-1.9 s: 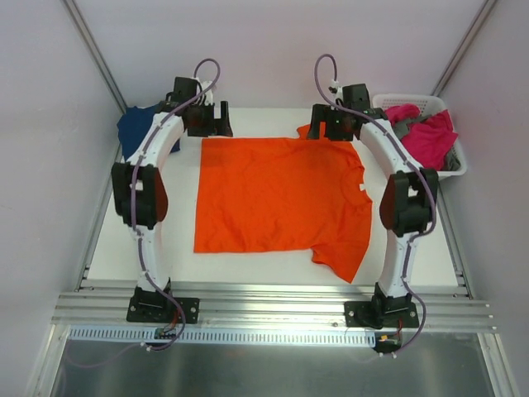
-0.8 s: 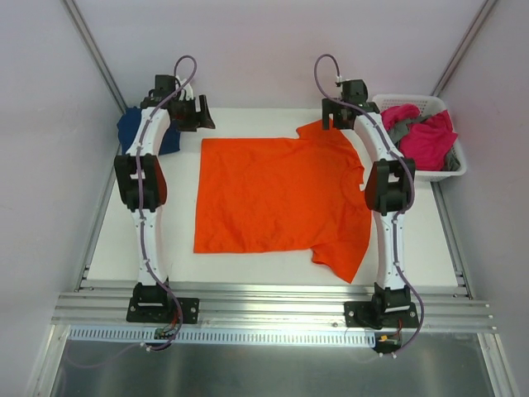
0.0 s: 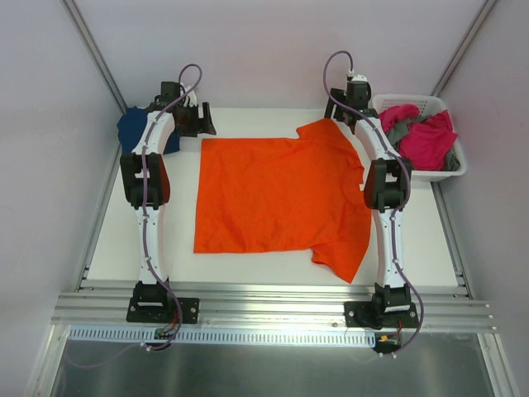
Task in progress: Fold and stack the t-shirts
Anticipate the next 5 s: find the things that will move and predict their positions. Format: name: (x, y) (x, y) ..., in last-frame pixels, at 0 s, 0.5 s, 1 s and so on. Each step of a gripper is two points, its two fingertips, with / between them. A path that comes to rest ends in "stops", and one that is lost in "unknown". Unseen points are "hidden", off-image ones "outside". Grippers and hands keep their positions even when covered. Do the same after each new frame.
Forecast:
robot's left gripper: (197, 135)/(215, 133) (200, 136)/(218, 132) (209, 144)/(226, 140) (207, 138)/(226, 134) (208, 137)/(226, 132) (208, 140)/(226, 135) (204, 140)/(223, 135) (193, 152)/(210, 144) (194, 147)/(210, 140) (205, 143)/(215, 138) (209, 140)/(209, 140)
robot's right gripper: (327, 112)/(347, 116) (313, 122)/(331, 128) (320, 111)/(338, 118) (325, 119)/(342, 127) (332, 122)/(342, 128) (331, 122)/(338, 127) (334, 125)/(334, 125) stops

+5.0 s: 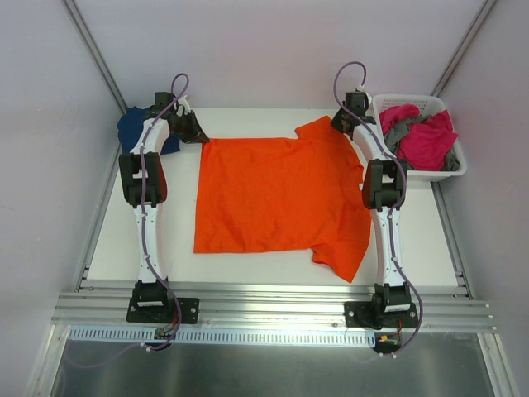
orange t-shirt: (284, 197) (284, 197) (284, 196) (285, 193) (284, 193) (283, 194) (281, 200) (280, 203) (280, 208) stops
robot's left gripper: (209, 140)/(209, 140) (208, 141)/(209, 140) (209, 145)/(209, 145) (207, 132)/(208, 132) (206, 134)/(207, 134) (199, 130)/(199, 130) (200, 141)/(200, 141) (197, 149)/(197, 148) (197, 157)/(198, 157) (200, 160)/(200, 160) (202, 169)/(202, 169)
robot's right gripper: (333, 124)/(333, 124) (326, 120)/(339, 128) (332, 123)/(332, 123) (340, 118)/(340, 118) (346, 125)/(346, 125) (350, 122)/(350, 122) (349, 142)/(349, 142) (352, 150)/(352, 150) (352, 156)/(352, 156) (352, 166)/(352, 166) (351, 168)/(351, 168)

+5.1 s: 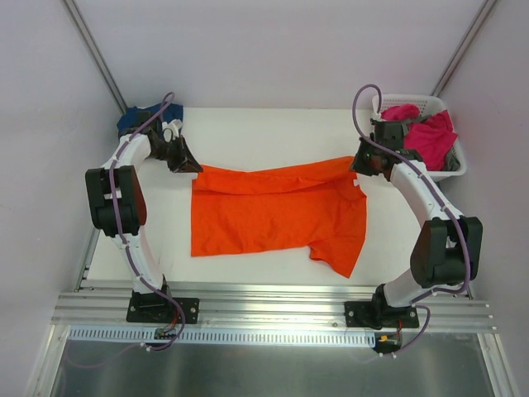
robot's left gripper: (202, 170)/(202, 170) (196, 172)/(196, 171) (196, 176)/(196, 176) (196, 177)/(196, 177) (192, 178)/(200, 172) (186, 162)/(204, 151) (209, 166)/(226, 157) (209, 178)/(225, 167) (205, 178)/(222, 167) (194, 177)/(212, 165) (194, 180)/(211, 169)
robot's right gripper: (350, 168)/(350, 168) (349, 181)/(349, 181) (348, 190)/(348, 190) (348, 191)/(348, 191) (347, 180)/(347, 180) (338, 175)/(360, 179) (333, 177)/(354, 181) (327, 176)/(348, 180) (326, 172)/(347, 176) stops

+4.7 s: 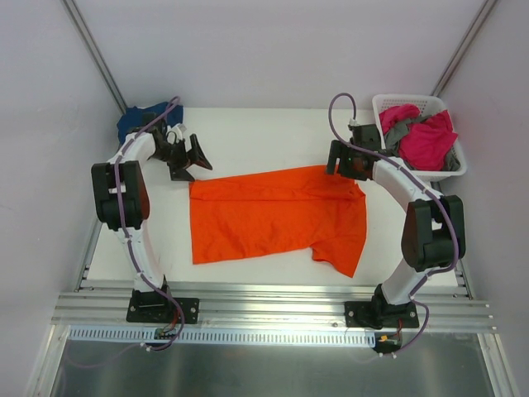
robot's left gripper: (195, 179)/(211, 168) (193, 179)/(209, 168) (193, 180)/(208, 169) (199, 178)/(202, 176) (200, 188)/(200, 187) (199, 192)/(200, 192) (198, 202)/(198, 202) stops
robot's right gripper: (326, 172)/(347, 176) (326, 172)/(347, 176) (326, 172)/(347, 176) (326, 172)/(347, 175) (326, 171)/(347, 175) (328, 172)/(349, 176) (335, 177)/(357, 182) (342, 182)/(357, 185) (338, 169)/(348, 171) (343, 179)/(353, 181) (346, 184)/(353, 186)

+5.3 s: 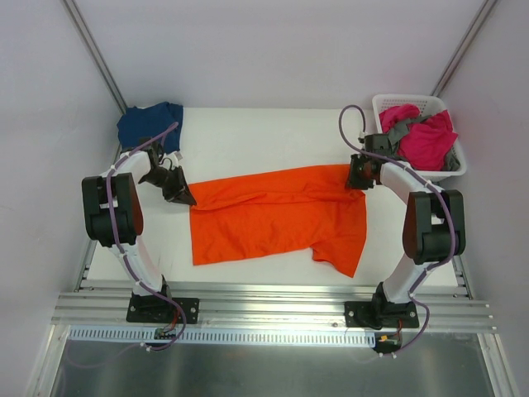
robot's left gripper: (195, 203)/(195, 203) (196, 202)/(196, 202) (196, 199)/(196, 199) (186, 207)/(203, 198) (196, 188)/(214, 181) (213, 191)/(230, 185) (214, 191)/(231, 185) stops
robot's right gripper: (346, 186)/(350, 187) (347, 186)/(347, 186) (350, 206)/(350, 206) (346, 214)/(359, 216) (339, 204)/(361, 209) (318, 174)/(339, 177) (303, 186)/(324, 188) (296, 204)/(316, 204) (293, 218)/(315, 214) (305, 212)/(326, 210) (309, 203)/(317, 203)

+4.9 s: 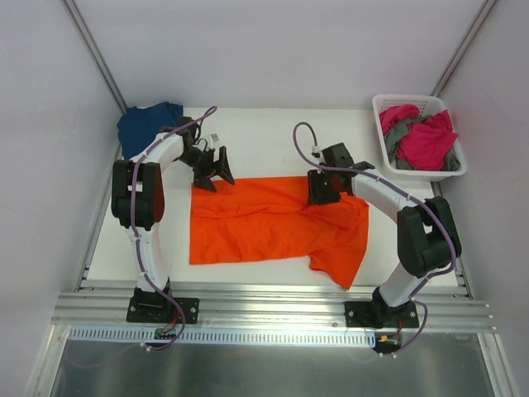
robot's right gripper: (308, 204)/(318, 203) (313, 203)/(313, 203) (307, 224)/(307, 224) (302, 225)/(323, 221) (315, 215)/(335, 214) (309, 220)/(326, 220) (302, 229)/(319, 226) (311, 216)/(328, 217) (307, 208)/(323, 209) (300, 223)/(316, 224) (298, 239)/(315, 236)

